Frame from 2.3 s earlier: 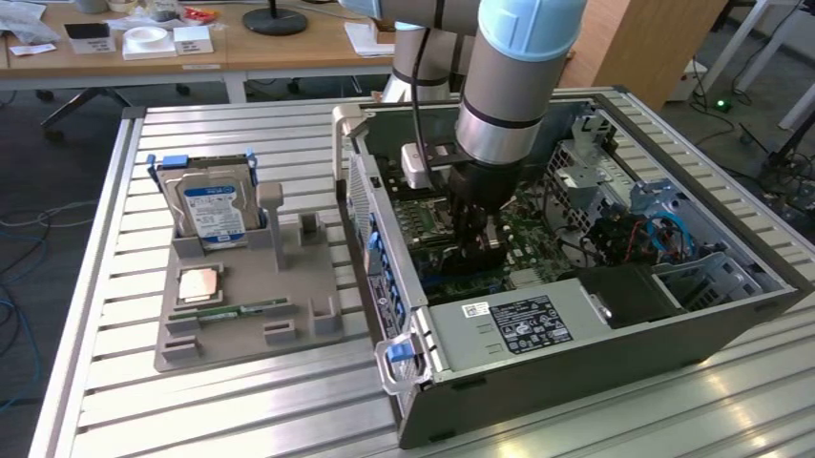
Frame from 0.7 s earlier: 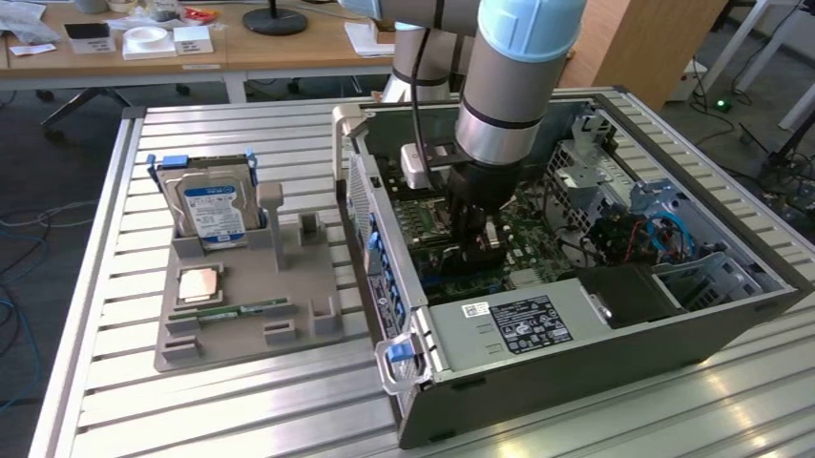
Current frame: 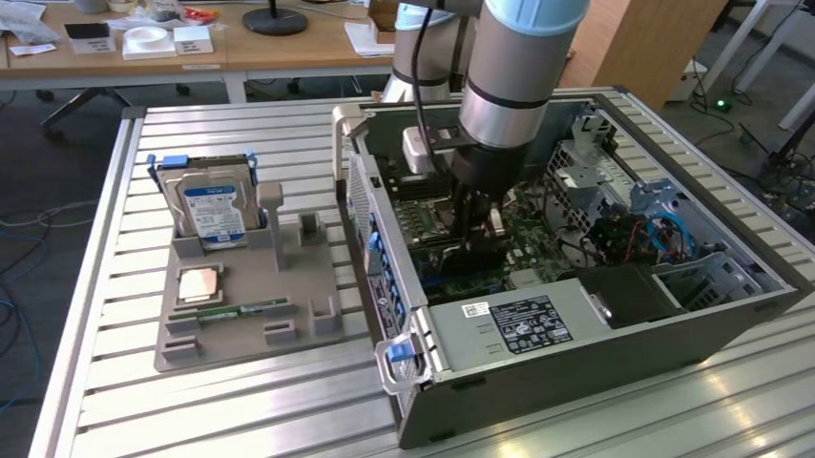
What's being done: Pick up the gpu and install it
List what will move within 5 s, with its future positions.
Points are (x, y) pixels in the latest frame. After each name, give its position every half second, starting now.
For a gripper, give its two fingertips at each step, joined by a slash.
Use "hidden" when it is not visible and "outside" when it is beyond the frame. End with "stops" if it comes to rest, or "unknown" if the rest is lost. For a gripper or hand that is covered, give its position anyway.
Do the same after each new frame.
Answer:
robot gripper: (467, 251)/(458, 233) (471, 238)/(462, 220) (475, 226)/(465, 207) (479, 218)/(468, 197) (480, 216)/(470, 194) (480, 215)/(470, 193) (480, 214)/(470, 194) (478, 211)/(471, 197) (476, 208)/(472, 200) stops

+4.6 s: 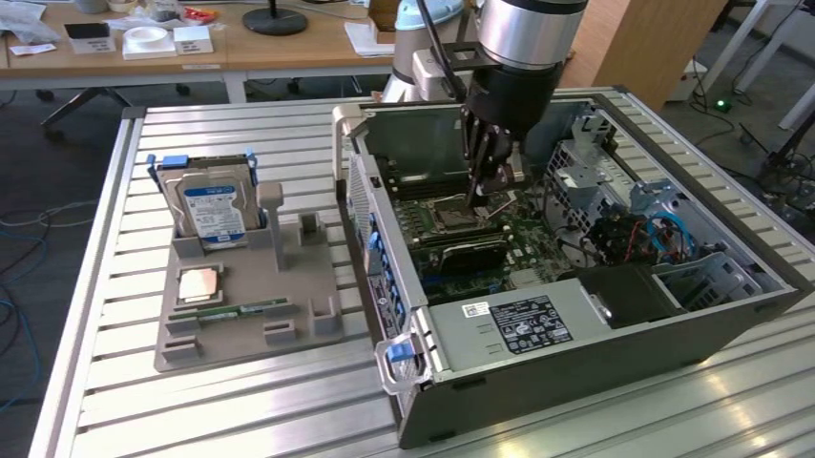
robot gripper: (475, 206)/(472, 202) (473, 210)/(471, 206) (472, 214)/(469, 210) (470, 219)/(467, 215) (470, 220)/(467, 216) (470, 220)/(467, 216) (469, 222)/(467, 219) (469, 225)/(466, 221) stops

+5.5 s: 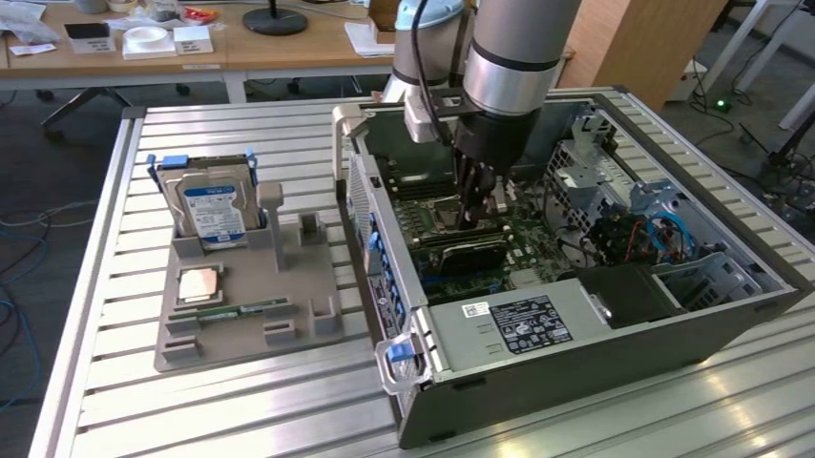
robot gripper: (465, 230)/(462, 226) (464, 234)/(462, 230) (463, 237)/(461, 233) (463, 241)/(461, 237) (463, 243)/(461, 240) stops

